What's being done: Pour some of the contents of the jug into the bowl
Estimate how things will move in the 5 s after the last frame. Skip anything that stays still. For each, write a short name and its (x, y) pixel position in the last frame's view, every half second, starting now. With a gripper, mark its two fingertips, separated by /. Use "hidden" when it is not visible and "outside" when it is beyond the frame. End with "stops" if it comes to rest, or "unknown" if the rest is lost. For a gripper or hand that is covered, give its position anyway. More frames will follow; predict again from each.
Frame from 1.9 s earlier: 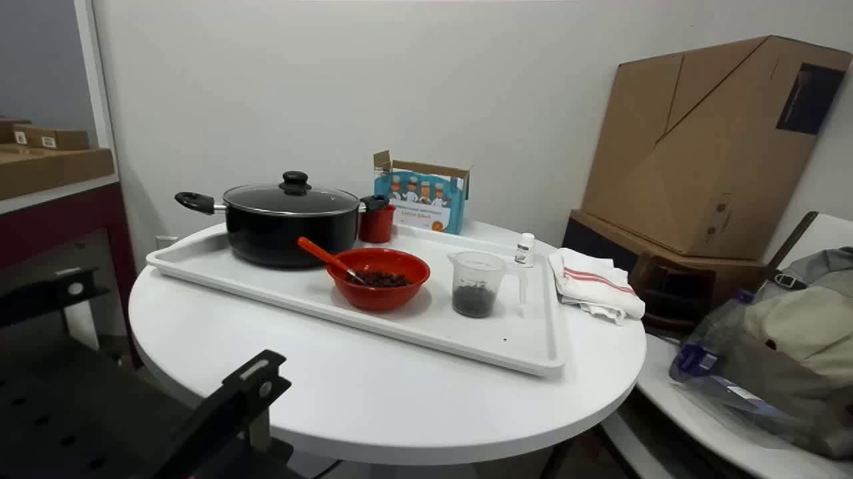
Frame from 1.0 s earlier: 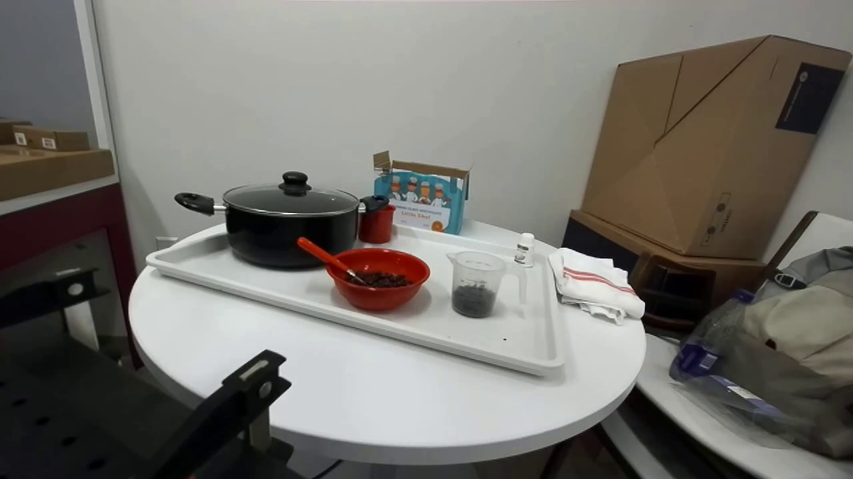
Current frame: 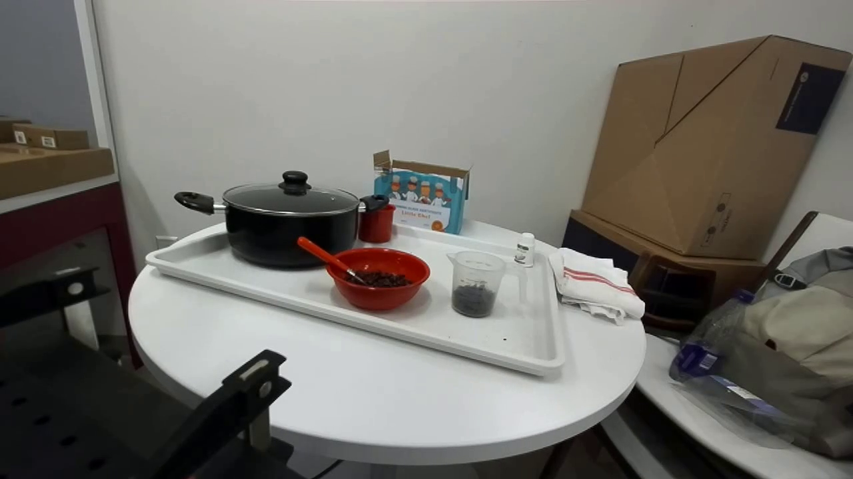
gripper: outside outside (737, 38)/outside (680, 82)/(675, 19) (617, 70)/(624, 32) (609, 106)/(637, 93) (565, 164)/(600, 161) (556, 188)/(592, 186) (551, 199)/(588, 198) (547, 211)/(582, 214) (534, 249)/(560, 267)

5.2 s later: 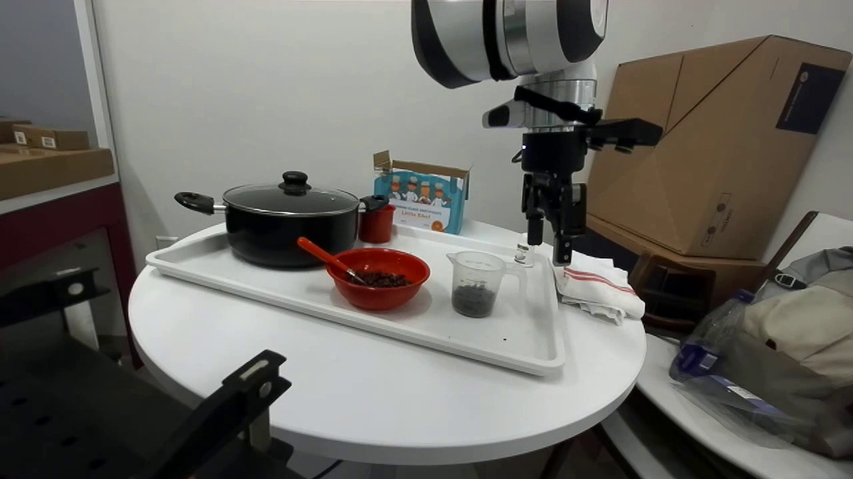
clear plastic measuring jug: (478, 283) (478, 283) (478, 283) (478, 283) (478, 283) (478, 283) (476, 282) (475, 281) (471, 273) (466, 257) (448, 243)
gripper: (535, 247)/(560, 266) (535, 259)/(560, 280) (545, 268)/(567, 290) (541, 272)/(561, 294) (524, 274)/(541, 294) (511, 270)/(525, 289) (513, 281)/(521, 292) (515, 286)/(519, 291) (514, 277)/(518, 281) (508, 251)/(512, 253) (483, 231)/(487, 232)

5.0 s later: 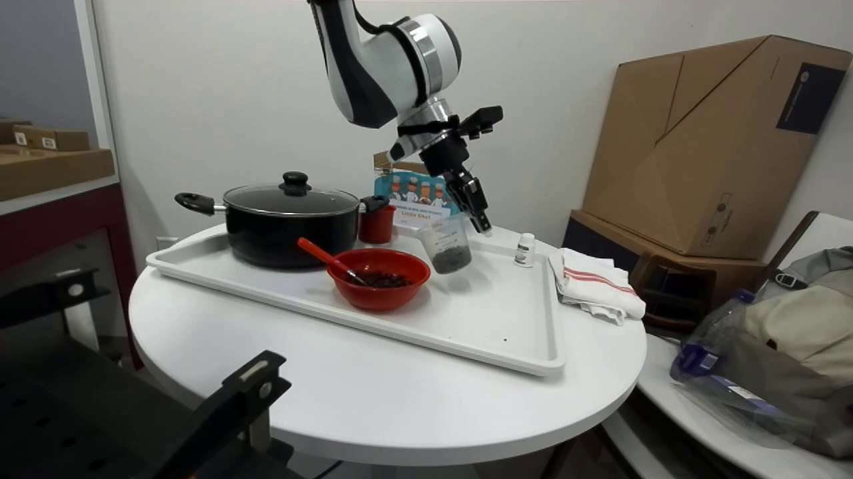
clear plastic measuring jug: (448, 243) (449, 221) (432, 220) (434, 211) (436, 205) (437, 191) (439, 182) (442, 175) (445, 168) (448, 169) (455, 183)
gripper: (483, 231)/(487, 232) (483, 199)/(487, 199) (460, 190)/(462, 189) (454, 177)/(458, 176) (451, 169)/(454, 169) (445, 150)/(449, 149) (440, 137)/(445, 136) (441, 130)/(446, 128) (442, 119)/(447, 117) (442, 115)/(447, 112) (449, 137)/(454, 135)

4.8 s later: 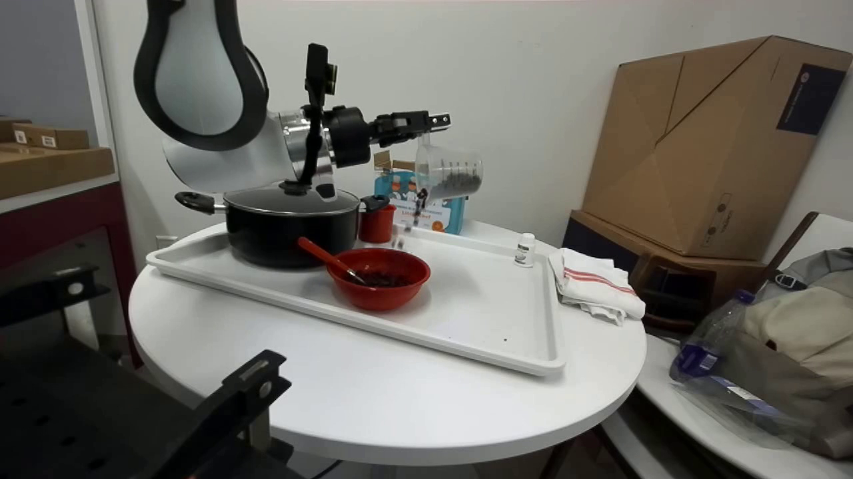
clear plastic measuring jug: (449, 170) (463, 202) (479, 233) (511, 253) (512, 265) (489, 274) (488, 268) (496, 279) stops
gripper: (443, 122)/(448, 120) (467, 160)/(472, 158) (500, 193)/(504, 193) (552, 226)/(556, 228) (565, 259)/(569, 262) (520, 292)/(521, 296) (524, 288)/(523, 292) (541, 292)/(541, 296) (538, 296)/(537, 301) (536, 289)/(536, 300) (549, 251)/(549, 258)

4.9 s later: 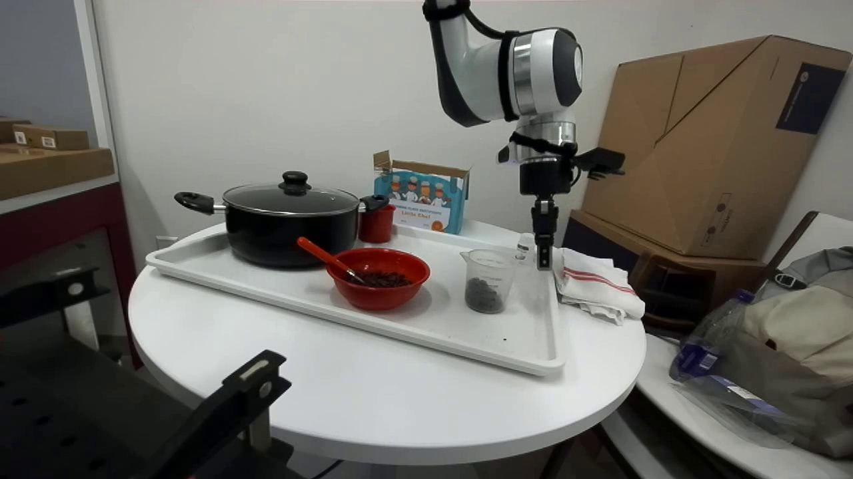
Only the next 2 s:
gripper: (546, 264)/(545, 272) (545, 213)/(538, 214) (514, 159)/(480, 155) (476, 108)/(423, 103) (451, 65)/(390, 61)

